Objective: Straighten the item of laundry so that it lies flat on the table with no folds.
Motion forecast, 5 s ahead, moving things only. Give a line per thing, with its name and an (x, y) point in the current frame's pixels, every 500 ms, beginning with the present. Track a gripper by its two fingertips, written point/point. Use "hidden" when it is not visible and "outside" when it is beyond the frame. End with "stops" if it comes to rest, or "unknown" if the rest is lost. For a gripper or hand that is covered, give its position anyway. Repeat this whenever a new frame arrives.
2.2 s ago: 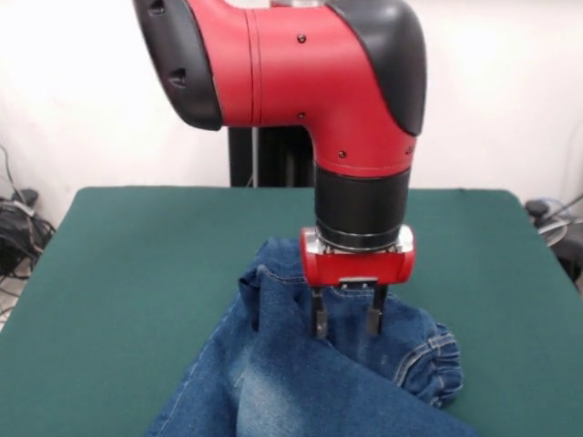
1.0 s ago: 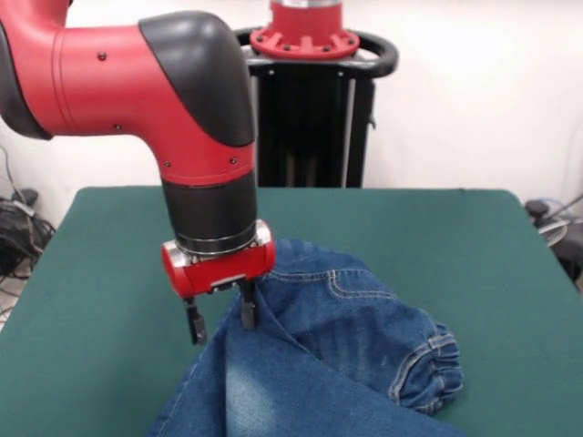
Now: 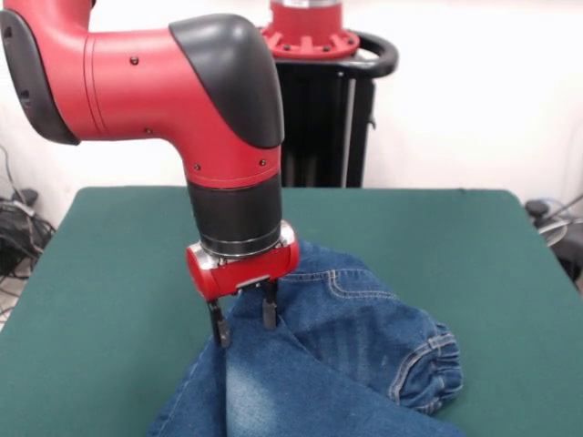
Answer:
gripper: (273, 327)/(240, 341) (274, 307)/(242, 320) (278, 254)/(248, 266) (282, 245)/(252, 256) (284, 244)/(254, 256) (290, 250)/(260, 262) (301, 278)/(274, 292) (305, 288)/(278, 302) (301, 289)/(274, 303) stops

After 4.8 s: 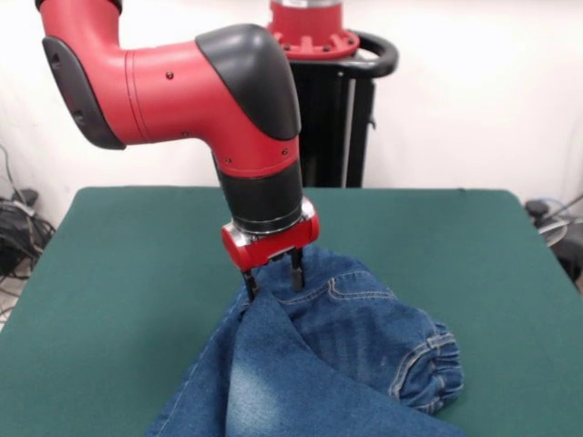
blue denim jeans: (303, 361) (303, 361) (304, 361) (305, 361) (304, 360) (276, 345) (233, 326) (208, 307) (183, 293) (148, 225) (134, 195)
gripper: (301, 290)/(274, 304) (301, 290)/(274, 304) (296, 292)/(277, 302) (284, 298)/(284, 298) (278, 294)/(278, 294) (246, 233)/(246, 233) (227, 163)/(227, 163) (203, 131)/(203, 131) (174, 105)/(174, 105) (148, 31)/(148, 31) outside

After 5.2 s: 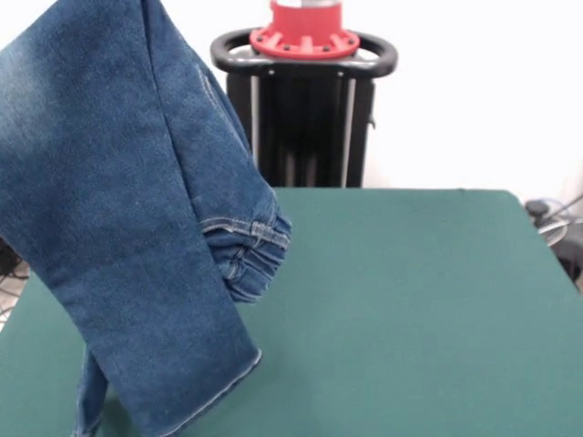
blue denim jeans: (130, 187) (151, 197) (163, 199) (236, 167) (318, 163) (391, 237) (457, 339) (444, 386) (240, 376) (109, 330) (142, 314)
gripper: outside outside outside outside outside outside (526, 137)/(526, 137) (489, 211)/(489, 211) (210, 170)/(210, 170) (93, 122)/(93, 122) (177, 130)/(177, 130)

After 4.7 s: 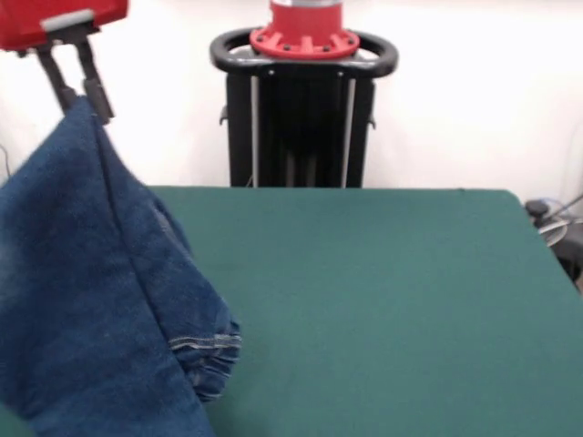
blue denim jeans: (96, 319) (162, 311) (208, 304) (201, 293) (202, 321) (211, 325) (218, 329) (216, 328) (207, 323) stops
gripper: (107, 122)/(107, 122) (194, 130)/(194, 130) (249, 126)/(249, 126) (238, 114)/(238, 114) (233, 163)/(229, 165) (244, 164)/(218, 176) (278, 184)/(253, 198) (359, 221)/(335, 240) (423, 254)/(399, 276) (393, 271)/(364, 293) (337, 320)/(304, 344)

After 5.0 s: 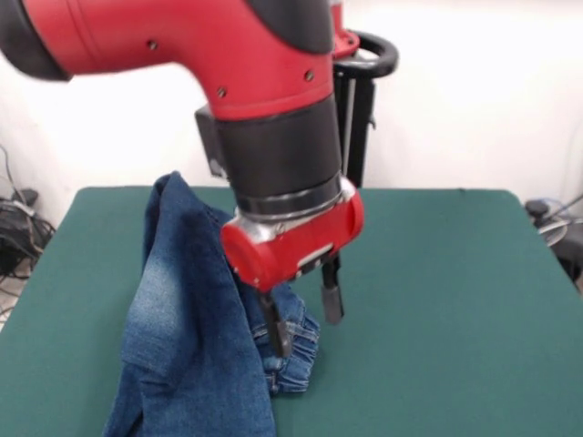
gripper: (337, 320)/(304, 344) (321, 341)/(287, 365) (310, 359)/(275, 383) (304, 386)/(269, 411) (316, 411)/(282, 435) (331, 419)/outside (306, 412)/(274, 435) (262, 418)/outside (251, 432)/outside outside outside

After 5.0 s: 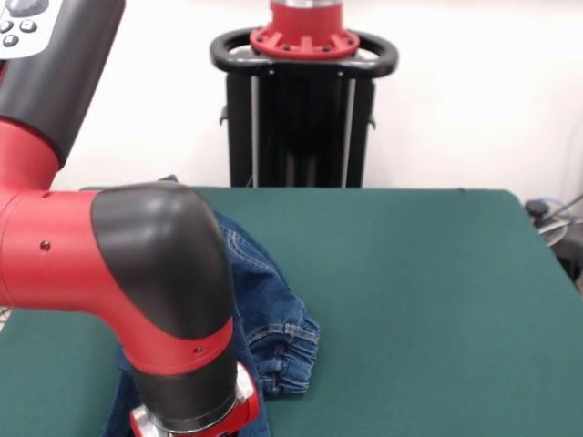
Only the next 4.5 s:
gripper: outside outside outside outside outside (169, 343)/(169, 343) (135, 293)/(135, 293) (171, 337)/(171, 337) (292, 373)/(292, 373) (317, 389)/(317, 389)

